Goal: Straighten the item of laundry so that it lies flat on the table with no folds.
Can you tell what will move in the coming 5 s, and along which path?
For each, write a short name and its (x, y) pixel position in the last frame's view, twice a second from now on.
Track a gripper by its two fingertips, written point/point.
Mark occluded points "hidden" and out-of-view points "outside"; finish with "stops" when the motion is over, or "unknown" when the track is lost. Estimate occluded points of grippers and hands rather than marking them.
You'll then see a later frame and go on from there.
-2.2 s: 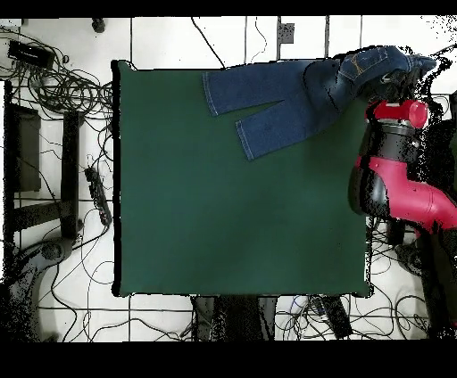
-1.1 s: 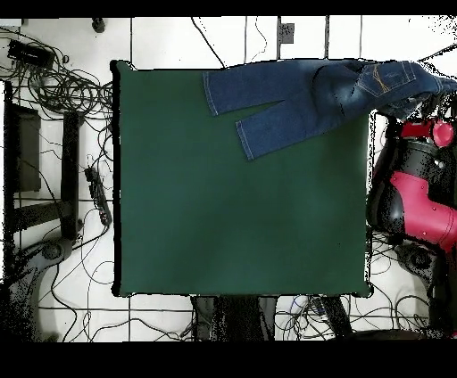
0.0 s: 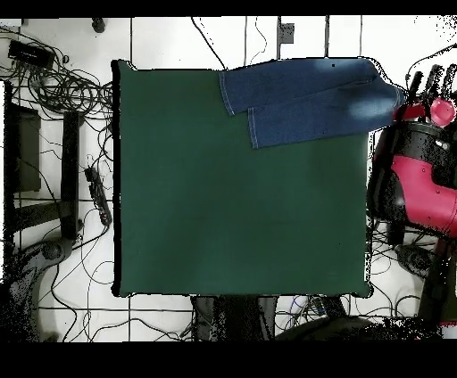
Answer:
gripper: (436, 73)/(451, 68) (411, 95)/(426, 83) (383, 102)/(397, 90) (360, 76)/(374, 61) (330, 64)/(343, 48) (333, 62)/(347, 47) (323, 84)/(338, 71) (307, 98)/(320, 86) (292, 97)/(305, 86) (280, 99)/(292, 89) (266, 112)/(276, 103)

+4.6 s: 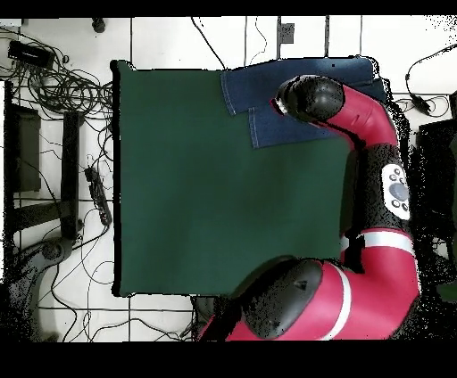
gripper: (278, 100)/(289, 91) (265, 117)/(275, 108) (269, 139)/(279, 131) (272, 136)/(282, 129) (273, 130)/(284, 123) (279, 128)/(282, 126) (281, 131)/(281, 131) (281, 131)/(281, 131) (274, 134)/(284, 127) (274, 134)/(284, 127) (274, 113)/(285, 106)

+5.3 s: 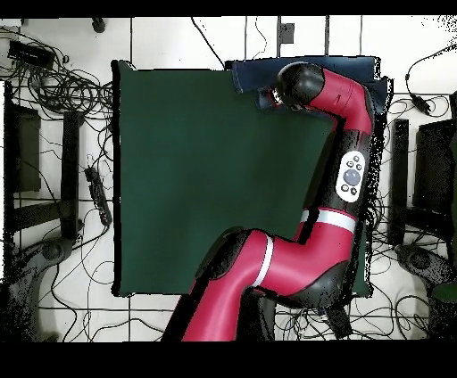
blue denim jeans: (331, 88) (334, 86) (334, 86) (334, 86) (334, 86) (334, 87) (332, 89) (330, 94) (329, 97) (328, 98) (326, 100)
gripper: (278, 96)/(290, 88) (280, 90)/(292, 82) (284, 87)/(284, 87) (284, 88)/(284, 88) (283, 91)/(283, 91) (281, 95)/(281, 95) (278, 100)/(278, 100) (270, 109)/(270, 109) (261, 111)/(261, 111) (254, 110)/(254, 110) (246, 111)/(246, 111)

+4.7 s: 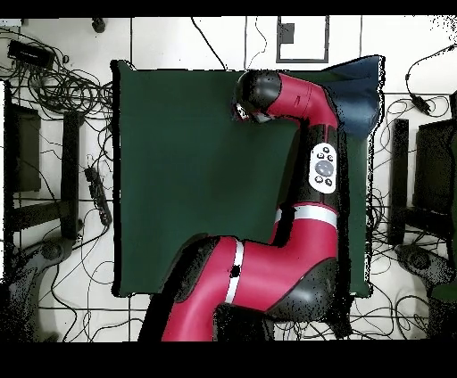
gripper: (251, 110)/(251, 110) (244, 114)/(244, 114) (236, 126)/(236, 126) (231, 126)/(231, 126) (206, 134)/(206, 134) (177, 144)/(177, 144) (195, 137)/(195, 137) (239, 117)/(239, 117) (276, 106)/(276, 106) (293, 106)/(294, 106) (288, 111)/(301, 106)

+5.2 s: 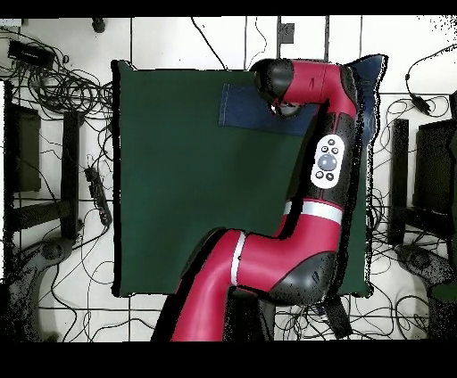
gripper: (287, 111)/(300, 106) (280, 108)/(293, 104) (276, 102)/(290, 100) (301, 117)/(314, 116) (303, 114)/(316, 115) (303, 111)/(315, 113) (314, 113)/(317, 113) stops

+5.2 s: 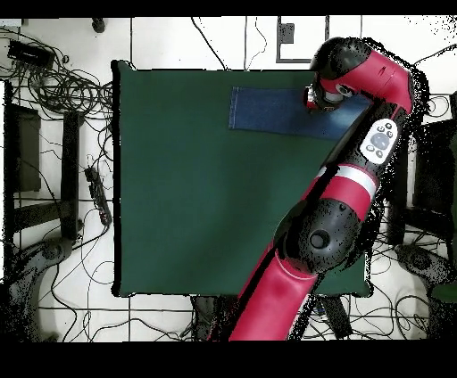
gripper: (313, 112)/(317, 112) (312, 112)/(317, 112) (307, 112)/(315, 111) (283, 109)/(293, 108) (266, 106)/(279, 103) (265, 102)/(279, 100) (253, 100)/(267, 98) (250, 100)/(264, 98) (247, 102)/(261, 100) (238, 101)/(252, 99) (243, 99)/(257, 97)

